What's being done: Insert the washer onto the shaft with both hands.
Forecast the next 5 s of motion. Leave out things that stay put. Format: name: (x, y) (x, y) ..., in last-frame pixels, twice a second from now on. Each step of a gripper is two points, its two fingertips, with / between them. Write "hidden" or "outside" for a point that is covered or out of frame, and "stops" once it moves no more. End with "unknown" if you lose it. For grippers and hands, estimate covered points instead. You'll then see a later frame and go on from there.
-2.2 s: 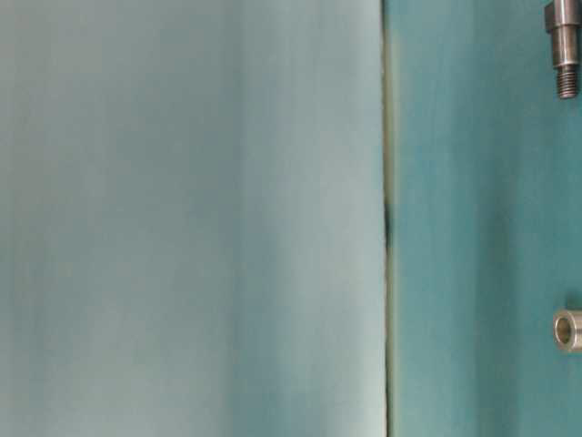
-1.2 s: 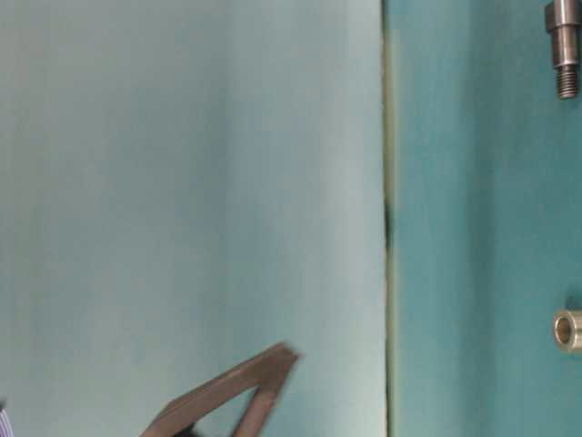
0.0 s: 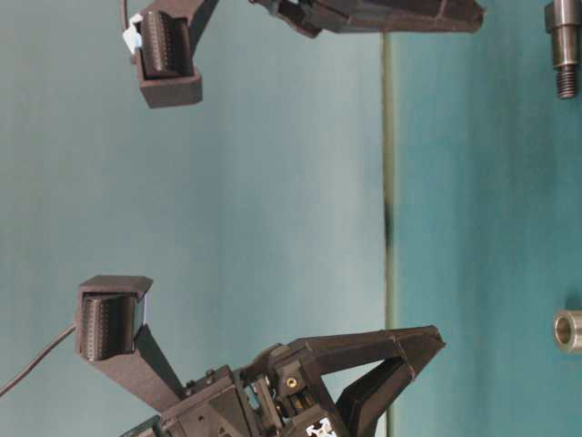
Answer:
left gripper: (436, 330)/(443, 342) (441, 331)/(461, 346) (467, 344)/(513, 365) (511, 337)/(565, 360) (540, 317)/(580, 336) (547, 319)/(580, 338) (547, 319)/(580, 340) (547, 319)/(580, 340) (548, 319)/(580, 340) (551, 320)/(580, 340) (560, 323)/(580, 339)
right gripper: (478, 22)/(484, 11) (472, 35)/(505, 12) (478, 38)/(538, 5) (505, 35)/(567, 3) (533, 33)/(580, 2) (542, 25)/(580, 0) (544, 27)/(580, 0) (545, 29)/(580, 0) (546, 34)/(580, 2) (547, 33)/(580, 2) (552, 30)/(580, 5)

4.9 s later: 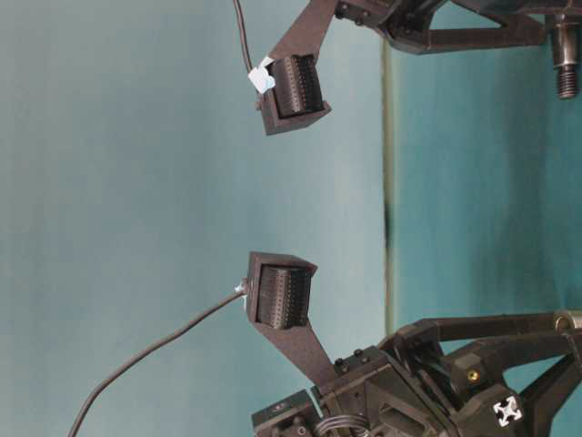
threaded steel shaft: (565, 47) (566, 47) (568, 48) (568, 49) (568, 49) (564, 50) (530, 56) (484, 52) (450, 57) (457, 72) (472, 82)
silver ring washer: (570, 330) (573, 331) (573, 332) (573, 332) (573, 333) (566, 342) (518, 330) (466, 300) (414, 267) (382, 246) (386, 227)
left gripper: (558, 322)/(580, 340) (568, 328)/(580, 337) (568, 329)/(580, 338) (568, 329)/(580, 338) (568, 329)/(580, 339) (564, 337)/(578, 347) (520, 327)/(533, 336) (468, 298)/(478, 306) (417, 266)/(426, 271) (384, 245)/(394, 247) (388, 225)/(397, 226)
right gripper: (548, 32)/(580, 4) (566, 22)/(580, 8) (573, 20)/(580, 11) (573, 21)/(580, 12) (573, 22)/(580, 12) (571, 23)/(580, 12) (540, 27)/(551, 17) (500, 20)/(511, 14) (468, 24)/(480, 21) (475, 38)/(488, 36) (490, 48)/(504, 47)

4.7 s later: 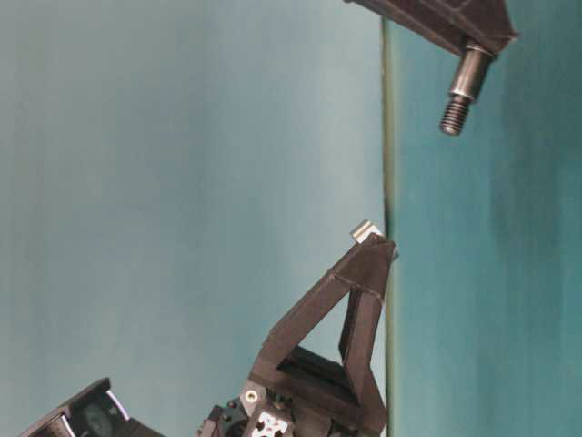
threaded steel shaft: (470, 77) (473, 86) (474, 96) (469, 111) (465, 121) (466, 129) (467, 135) (468, 140) (469, 144) stops
silver ring washer: (375, 241) (394, 217) (411, 195) (421, 181) (435, 171) (446, 156) (464, 138) (473, 131) stops
left gripper: (377, 239)/(387, 241) (396, 215)/(404, 215) (412, 193)/(421, 191) (422, 179)/(431, 176) (436, 168)/(446, 165) (448, 153)/(458, 149) (467, 135)/(479, 130) (478, 131)/(494, 125) (483, 134)/(504, 129) (470, 163)/(494, 159) (445, 208)/(471, 204)
right gripper: (487, 43)/(501, 41) (492, 52)/(506, 51) (493, 62)/(509, 62) (488, 78)/(505, 78) (483, 87)/(500, 89) (486, 98)/(504, 100) (486, 104)/(504, 108) (485, 107)/(504, 111) stops

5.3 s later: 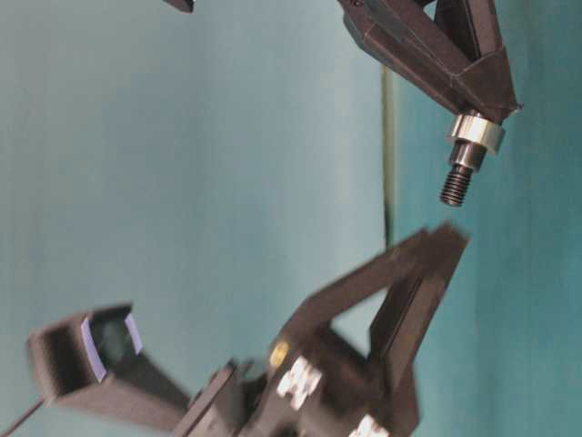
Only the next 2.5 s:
left gripper: (431, 234)/(457, 230) (403, 321)/(425, 338) (389, 377)/(409, 406) (394, 381)/(415, 411) stops

